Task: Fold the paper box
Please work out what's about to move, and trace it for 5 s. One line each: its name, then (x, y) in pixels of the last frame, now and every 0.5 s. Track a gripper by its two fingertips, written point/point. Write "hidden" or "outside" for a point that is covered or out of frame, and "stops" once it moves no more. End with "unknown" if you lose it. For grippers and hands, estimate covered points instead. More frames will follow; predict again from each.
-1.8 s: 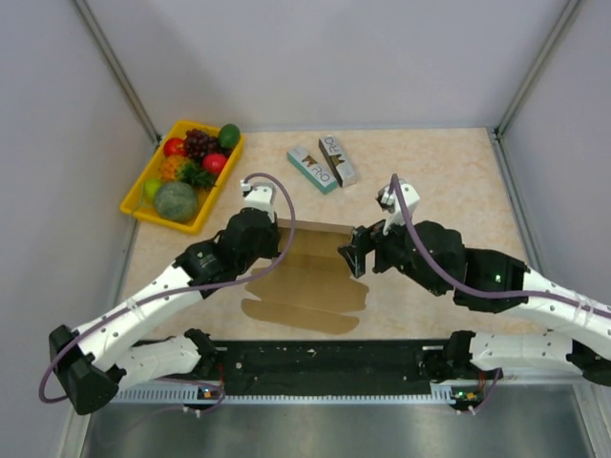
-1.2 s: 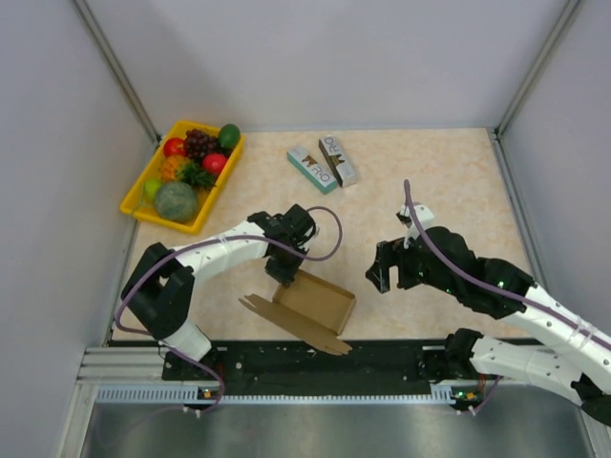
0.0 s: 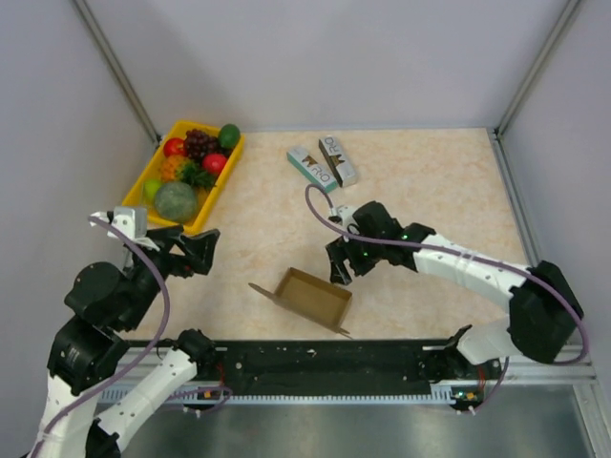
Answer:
brown cardboard box: (309, 300) (308, 292) (307, 285) (321, 258) (336, 232) stops
robot's left gripper: (184, 224)/(218, 228) (190, 242)/(223, 246) (191, 242)/(224, 247) (195, 240)/(228, 248) (229, 280)/(256, 274) (281, 292)/(288, 288) (308, 290)/(308, 290) (311, 273)/(311, 273) (293, 263)/(296, 261) (263, 239)/(282, 238) (263, 220)/(284, 225)
robot's right gripper: (332, 280)/(349, 267) (314, 287)/(325, 276) (325, 280)/(325, 279) (353, 259)/(353, 259) (344, 250)/(360, 267) (390, 226)/(401, 230) (388, 222)/(388, 222) (374, 247)/(374, 247) (378, 259)/(380, 260) (382, 235)/(397, 234) (377, 232)/(393, 227)

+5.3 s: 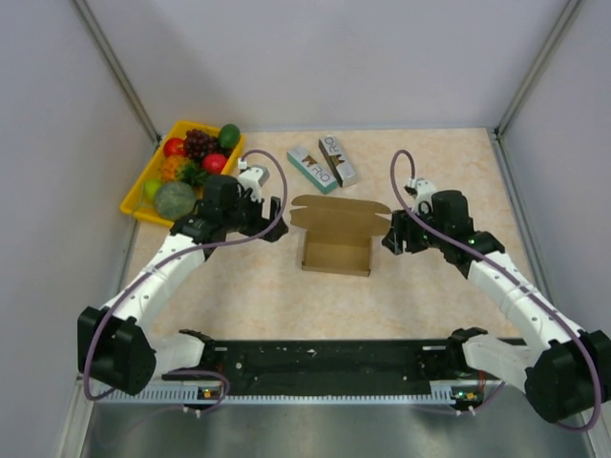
brown cardboard box: (339, 234) (339, 234) (339, 234) (339, 234) (338, 234) (336, 237) (335, 239) (334, 241) (331, 243) (328, 246) (326, 248)
robot's left gripper: (261, 220)/(286, 228) (282, 203)/(297, 218) (289, 204)/(299, 216) (291, 205)/(300, 213) (293, 210)/(299, 215) (293, 215)/(299, 219) (293, 216)/(299, 220) (295, 224)/(300, 226) (292, 227)/(296, 228) (287, 225)/(299, 228) (282, 230)/(294, 233)
robot's right gripper: (384, 241)/(401, 236) (386, 231)/(399, 225) (383, 227)/(395, 221) (384, 224)/(394, 219) (382, 223)/(390, 219) (380, 226)/(390, 221) (381, 228)/(390, 223) (377, 229)/(381, 227) (369, 236)/(375, 233) (367, 237)/(374, 233) (365, 234)/(372, 230)

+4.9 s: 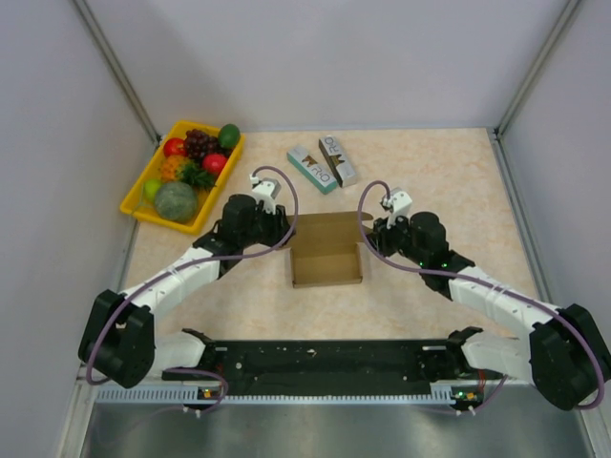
robot's left gripper: (285, 228)/(294, 231) (279, 235)/(289, 238) (281, 239)/(283, 240) (282, 239)/(282, 239) (281, 239)/(281, 239) (279, 237)/(279, 237) (279, 237)/(279, 237) (278, 238)/(278, 238) (278, 237)/(278, 237) (283, 234)/(283, 234) (286, 238)/(286, 238)
robot's right gripper: (365, 235)/(372, 230) (365, 234)/(372, 230) (364, 232)/(370, 228) (359, 235)/(366, 229) (355, 227)/(364, 220) (361, 218)/(370, 210) (355, 223)/(362, 216) (357, 224)/(367, 214) (354, 223)/(354, 223) (356, 226)/(356, 226) (357, 235)/(357, 235)

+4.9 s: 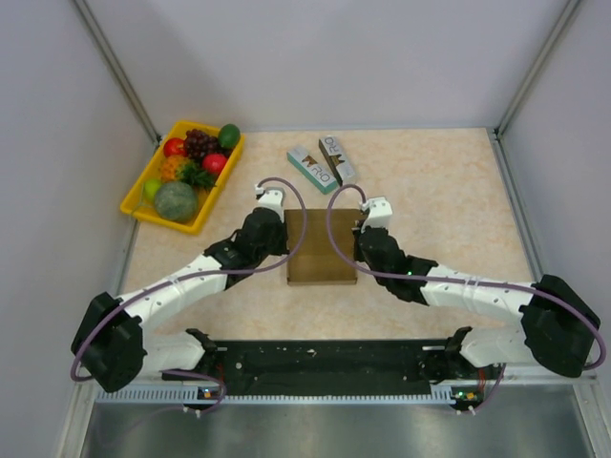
brown cardboard box: (322, 246) (324, 250) (326, 255) (329, 260) (334, 267) (337, 270) (338, 271) (336, 278) (334, 281) stops
robot's left gripper: (286, 236)/(286, 236) (288, 244)/(288, 244) (293, 249)/(293, 249) (299, 251)/(299, 251) (300, 261)/(300, 261) (299, 264)/(299, 264) (299, 265)/(299, 265) (297, 267)/(298, 267) (288, 280)/(311, 282) (299, 309)/(311, 318) (295, 242)/(305, 245)
robot's right gripper: (356, 234)/(357, 234) (357, 242)/(357, 242) (360, 248)/(360, 248) (364, 251)/(364, 251) (366, 261)/(370, 261) (374, 261)/(391, 260) (347, 206)/(365, 211) (327, 245)/(333, 250) (334, 259)/(339, 264) (333, 264)/(338, 267) (333, 272)/(338, 274)

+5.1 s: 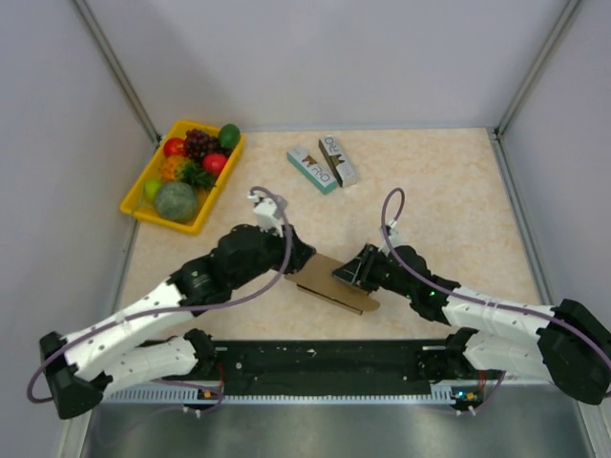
robot's left gripper: (305, 247)/(314, 250) (313, 289)/(318, 291) (312, 285)/(322, 289) (321, 270)/(329, 274) (321, 283)/(329, 286) (300, 257)/(322, 265) (301, 274)/(316, 277) (289, 280)/(308, 284) (282, 295)/(303, 302) (287, 294)/(309, 302) (294, 304)/(314, 312)
robot's right gripper: (333, 272)/(338, 274) (339, 285)/(343, 287) (342, 283)/(348, 284) (345, 297)/(351, 298) (352, 290)/(359, 290) (360, 288)/(375, 287) (363, 301)/(378, 302) (357, 283)/(376, 282) (365, 300)/(384, 297) (359, 305)/(377, 303) (355, 310)/(373, 309)

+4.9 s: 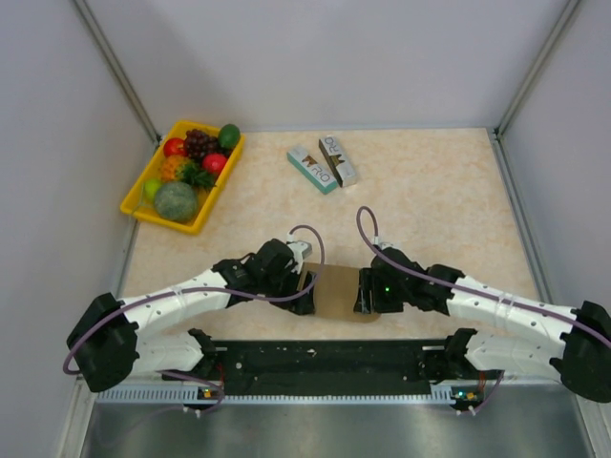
robot's left gripper: (293, 303)/(314, 311) (297, 308)/(316, 315) (298, 308)/(311, 312) (298, 313)/(304, 315) (298, 313)/(300, 314) (297, 311)/(300, 311) (286, 301)/(302, 305) (286, 279)/(306, 284) (298, 284)/(315, 285) (302, 282)/(316, 282) (296, 284)/(306, 277)
robot's right gripper: (356, 309)/(373, 308) (352, 314)/(369, 314) (355, 313)/(367, 314) (362, 313)/(367, 314) (362, 313)/(364, 313) (362, 312)/(364, 313) (358, 309)/(371, 310) (355, 298)/(376, 296) (347, 301)/(366, 299) (355, 298)/(370, 306) (351, 294)/(365, 310)

